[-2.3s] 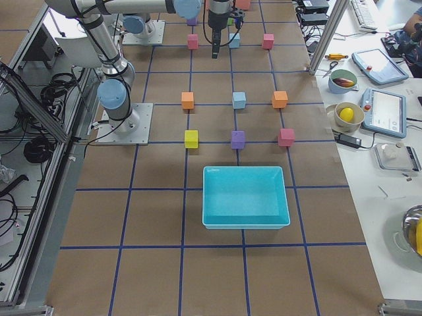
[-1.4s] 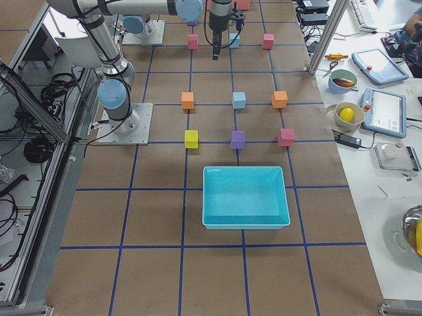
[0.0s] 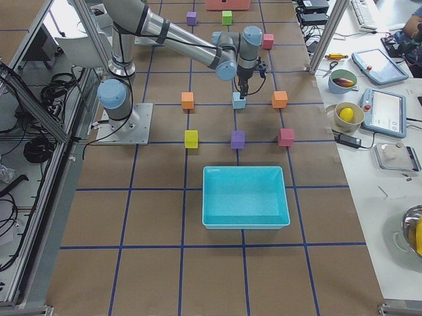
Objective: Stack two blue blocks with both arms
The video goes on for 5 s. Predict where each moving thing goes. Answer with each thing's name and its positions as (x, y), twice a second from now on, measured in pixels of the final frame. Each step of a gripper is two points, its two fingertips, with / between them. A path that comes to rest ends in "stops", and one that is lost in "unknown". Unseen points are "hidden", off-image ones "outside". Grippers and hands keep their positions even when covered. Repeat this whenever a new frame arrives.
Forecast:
light blue block: (239, 100) (239, 100) (239, 100) (237, 95) (230, 83) (220, 68) (216, 69) stops
light blue block: hidden hidden (234, 41) (234, 41) (234, 41) (234, 41) (234, 41) hidden hidden hidden (218, 48)
right gripper: (243, 99)/(242, 92) (242, 102)/(241, 94) (241, 105)/(240, 97) (239, 99)/(238, 92) (231, 86)/(231, 80) (221, 72)/(221, 66) (217, 72)/(217, 66) (221, 70)/(221, 64) (230, 66)/(230, 60) stops
left gripper: outside outside (235, 38)/(235, 32) (235, 42)/(235, 36) (235, 43)/(235, 38) (235, 43)/(235, 38) (235, 43)/(235, 38) (234, 40)/(234, 34) (232, 35)/(232, 30) (226, 41)/(226, 36) (219, 50)/(219, 45)

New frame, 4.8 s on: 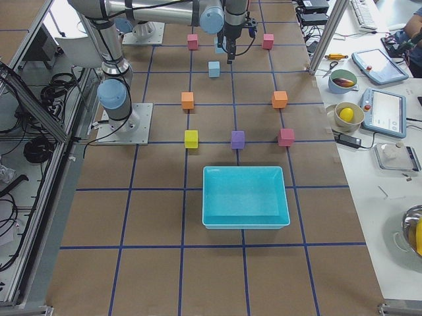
light blue block: (220, 45) (216, 53) (214, 59) stops
left gripper: (220, 47)/(220, 42) (217, 55)/(217, 49) (214, 61)/(214, 56) (214, 62)/(214, 56) (215, 62)/(215, 57) (215, 62)/(215, 57) (215, 63)/(215, 57) (216, 63)/(216, 57) outside outside outside

